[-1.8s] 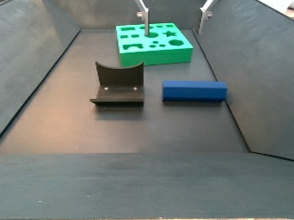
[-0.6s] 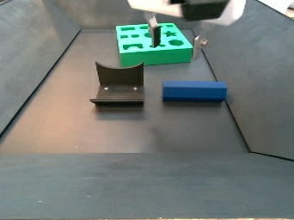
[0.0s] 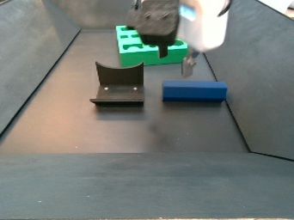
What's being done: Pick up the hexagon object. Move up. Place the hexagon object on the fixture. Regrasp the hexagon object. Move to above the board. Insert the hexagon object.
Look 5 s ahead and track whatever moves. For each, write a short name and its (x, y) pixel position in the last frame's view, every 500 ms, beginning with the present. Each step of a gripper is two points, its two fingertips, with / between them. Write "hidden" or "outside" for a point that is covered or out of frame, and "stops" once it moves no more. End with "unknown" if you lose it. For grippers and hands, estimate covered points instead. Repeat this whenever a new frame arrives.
blue hexagonal prism: (194, 91) (194, 91) (194, 91) (194, 93) (195, 93) (195, 93) (196, 87) (200, 69) (204, 48) (208, 26) (190, 33)
gripper: (163, 58)/(184, 74) (168, 70)/(177, 90) (172, 84)/(170, 104) (180, 89)/(177, 108) (180, 93)/(179, 102) (181, 94)/(180, 103) (180, 87)/(179, 95) (181, 72)/(180, 80) (185, 50)/(184, 58) (189, 28)/(189, 35) (171, 39)/(175, 46)

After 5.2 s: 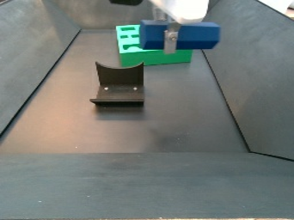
blue hexagonal prism: (180, 35) (156, 39) (130, 26) (119, 20) (117, 18) (118, 24) (119, 38) (119, 54) (119, 67) stops
gripper: (161, 42)/(167, 50) (140, 47)/(150, 53) (117, 37)/(132, 43) (105, 28)/(124, 33) (107, 28)/(126, 29) (107, 28)/(126, 28) (111, 51)/(129, 50) (112, 76)/(128, 76) (111, 83)/(126, 83) (100, 77)/(134, 76) (95, 53)/(133, 53)

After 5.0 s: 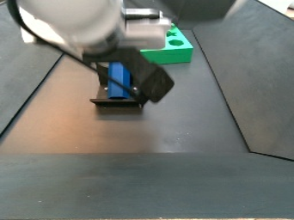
gripper: (95, 53)/(133, 53) (91, 25)/(130, 24) outside outside outside outside outside outside (97, 4)/(136, 1) (102, 35)/(137, 32) (104, 55)/(136, 53)

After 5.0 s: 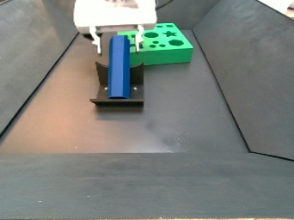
blue hexagonal prism: (119, 67) (122, 55) (121, 29) hidden hidden hidden hidden hidden hidden hidden hidden
gripper: (104, 55)/(136, 53) (113, 44)/(128, 42) (109, 16)/(125, 13) outside outside outside outside outside outside outside outside

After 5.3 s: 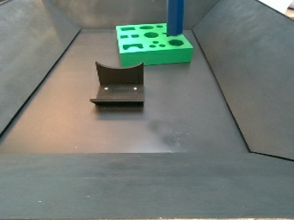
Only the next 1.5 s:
blue hexagonal prism: (175, 9) (176, 15) (180, 19) (179, 19)
gripper: outside outside (174, 3)/(186, 3) (173, 3)/(185, 3)

